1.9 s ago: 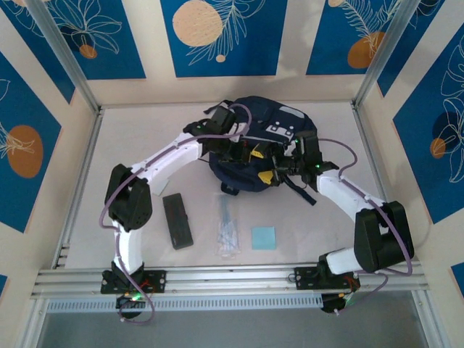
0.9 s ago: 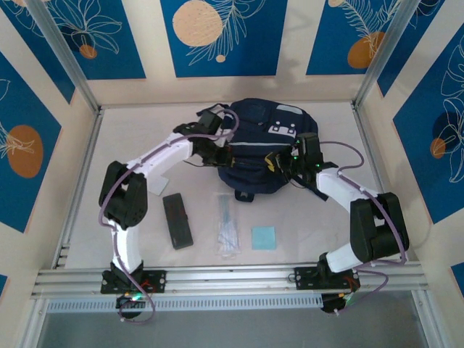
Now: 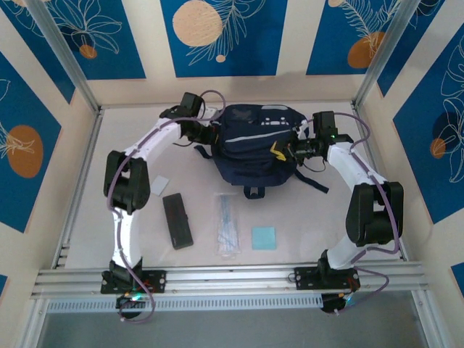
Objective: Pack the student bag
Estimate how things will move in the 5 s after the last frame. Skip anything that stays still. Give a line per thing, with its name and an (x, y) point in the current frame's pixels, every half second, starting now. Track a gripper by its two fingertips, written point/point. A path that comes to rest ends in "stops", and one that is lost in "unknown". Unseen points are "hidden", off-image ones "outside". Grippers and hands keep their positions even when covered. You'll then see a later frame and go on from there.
clear plastic pouch of pens: (228, 225) (228, 225) (228, 225) (228, 225) (227, 225) (225, 221) (223, 218) (229, 210) (268, 188) (307, 166) (309, 170)
robot's left gripper: (213, 139)/(214, 139) (205, 138)/(211, 137) (173, 144)/(197, 138) (165, 156)/(189, 150) (164, 164)/(188, 158) (162, 165)/(186, 158) (158, 160)/(182, 153) (165, 155)/(187, 150) (219, 151)/(238, 159) (240, 153)/(255, 167) (250, 165)/(250, 165)
robot's right gripper: (272, 150)/(273, 152) (267, 153)/(268, 154) (257, 156)/(275, 166) (224, 207)/(250, 207) (216, 222)/(241, 217) (221, 220)/(234, 217) (221, 215)/(221, 215) (225, 189)/(225, 189) (293, 154)/(293, 154) (312, 162)/(312, 162) (319, 165)/(319, 165)

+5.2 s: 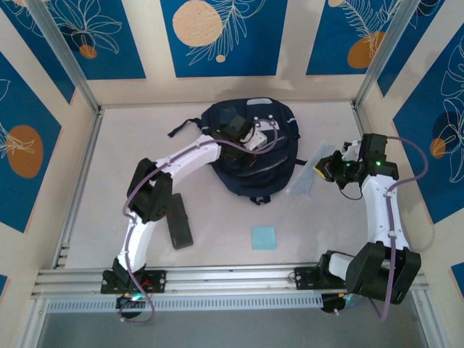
navy blue backpack: (252, 145) (252, 152) (252, 152) (242, 150) (239, 150) (236, 149) stops
clear plastic pouch of pens: (310, 171) (277, 162) hidden hidden hidden hidden hidden hidden hidden hidden hidden
black pencil case: (178, 221) (178, 221) (178, 221) (178, 221) (178, 221) (178, 221) (178, 221) (178, 221) (182, 213) (194, 192) (217, 175)
robot's left gripper: (251, 160)/(251, 160) (254, 141)/(255, 141) (255, 140)/(255, 140) (249, 135)/(249, 135) (243, 145)/(243, 145) (203, 153)/(228, 160) (163, 197)/(190, 194) (166, 216)/(190, 205) (167, 220)/(185, 213) (182, 191)/(197, 184) (197, 173)/(210, 164)
robot's right gripper: (315, 167)/(316, 168) (282, 158)/(282, 158) (254, 141)/(254, 141) (245, 134)/(251, 147) (264, 163)/(286, 175) (289, 159)/(316, 166) (279, 155)/(305, 163) (266, 163)/(291, 169) (265, 164)/(290, 170) (237, 177)/(257, 181) (207, 186)/(220, 187)

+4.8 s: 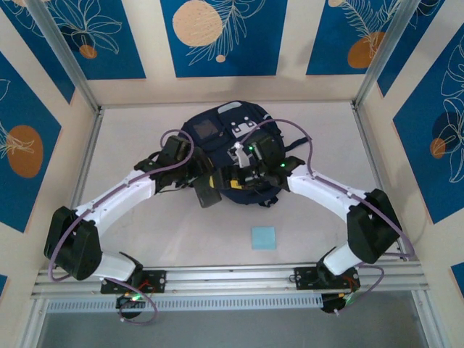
black pencil case: (202, 179) (240, 168) (278, 158) (312, 149) (323, 149) (315, 151) (278, 157) hidden hidden hidden hidden
robot's left gripper: (195, 176)/(208, 166) (199, 172)/(211, 161) (201, 148)/(222, 136) (237, 154)/(256, 160) (244, 167)/(253, 173) (251, 148)/(252, 148) (250, 134)/(250, 134) (256, 133)/(256, 133) (255, 130)/(255, 130) (248, 132)/(261, 129) (191, 157)/(206, 148)
robot's right gripper: (212, 183)/(228, 184) (210, 188)/(214, 189) (242, 173)/(246, 175) (310, 160)/(313, 164) (315, 159)/(318, 164) (312, 160)/(315, 165) (265, 165)/(268, 169) (238, 143)/(241, 148) (247, 147)/(254, 158) (280, 158)/(298, 174) (258, 166)/(277, 177)

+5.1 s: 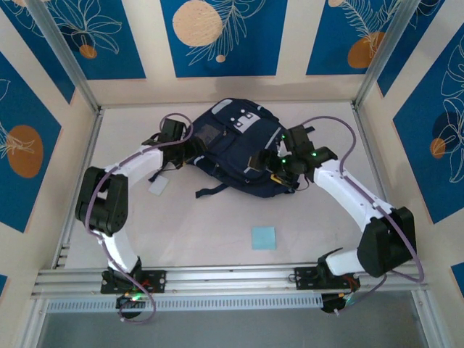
navy blue backpack: (241, 149) (242, 149) (250, 148) (258, 148) (264, 147) (263, 147) (265, 148) (267, 152) (264, 150) (256, 145) (259, 146)
robot's left gripper: (188, 159)/(203, 149) (195, 146)/(207, 135) (205, 146)/(205, 146) (218, 145)/(218, 145) (219, 149)/(219, 149) (218, 151)/(222, 147) (223, 154)/(227, 150) (224, 150)/(224, 149) (219, 142)/(229, 134) (210, 160)/(221, 147) (226, 157)/(226, 157)
robot's right gripper: (253, 166)/(272, 176) (223, 172)/(237, 176) (214, 173)/(226, 177) (226, 171)/(237, 173) (239, 168)/(248, 169) (241, 170)/(242, 170) (236, 168)/(236, 168) (258, 189)/(258, 189) (264, 190)/(264, 190) (227, 166)/(227, 166) (237, 179)/(237, 179)

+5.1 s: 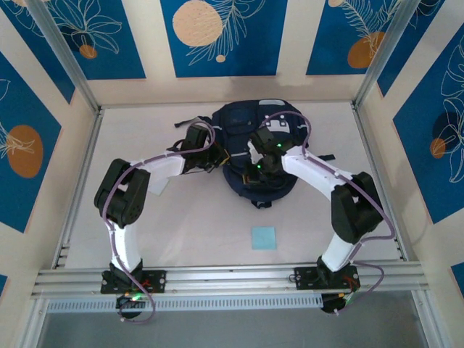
navy blue backpack: (260, 146) (259, 146) (247, 140) (244, 139) (243, 138) (242, 138) (242, 137) (238, 137) (237, 139) stops
robot's left gripper: (227, 157)/(227, 157) (223, 151)/(223, 151) (197, 147)/(213, 133) (199, 173)/(211, 158) (205, 169)/(206, 169) (204, 167)/(204, 167) (202, 166)/(202, 166) (200, 165)/(200, 165) (197, 168)/(197, 168) (198, 169)/(198, 169) (201, 170)/(201, 170)
robot's right gripper: (247, 182)/(248, 182) (283, 175)/(283, 175) (235, 159)/(235, 159) (225, 162)/(225, 162) (251, 175)/(251, 174) (284, 144)/(284, 144) (284, 147)/(285, 147) (281, 148)/(281, 148) (265, 150)/(279, 146) (243, 147)/(262, 148) (233, 170)/(250, 174)

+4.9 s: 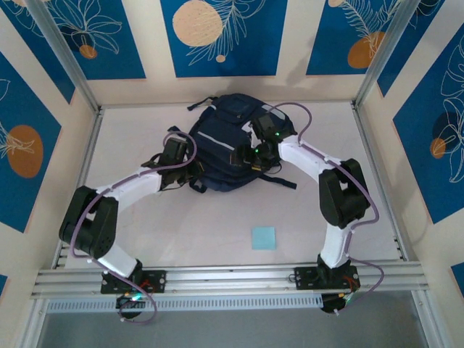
navy blue backpack: (239, 141) (239, 141) (239, 141) (240, 142) (242, 143) (243, 145) (243, 146) (243, 145) (244, 145) (246, 145) (249, 142)
robot's left gripper: (201, 170)/(201, 170) (200, 170)/(200, 170) (200, 171)/(200, 171) (202, 160)/(203, 160) (200, 144)/(214, 140) (215, 164)/(230, 162) (218, 163)/(233, 161) (223, 162)/(234, 158) (231, 159)/(231, 159) (210, 162)/(211, 162) (206, 161)/(207, 162)
robot's right gripper: (234, 163)/(252, 166) (248, 152)/(264, 158) (250, 142)/(259, 145) (260, 149)/(260, 149) (261, 157)/(261, 157) (249, 154)/(249, 154) (243, 154)/(244, 154) (242, 153)/(242, 153) (242, 152)/(242, 153) (245, 151)/(245, 151) (248, 147)/(248, 147)

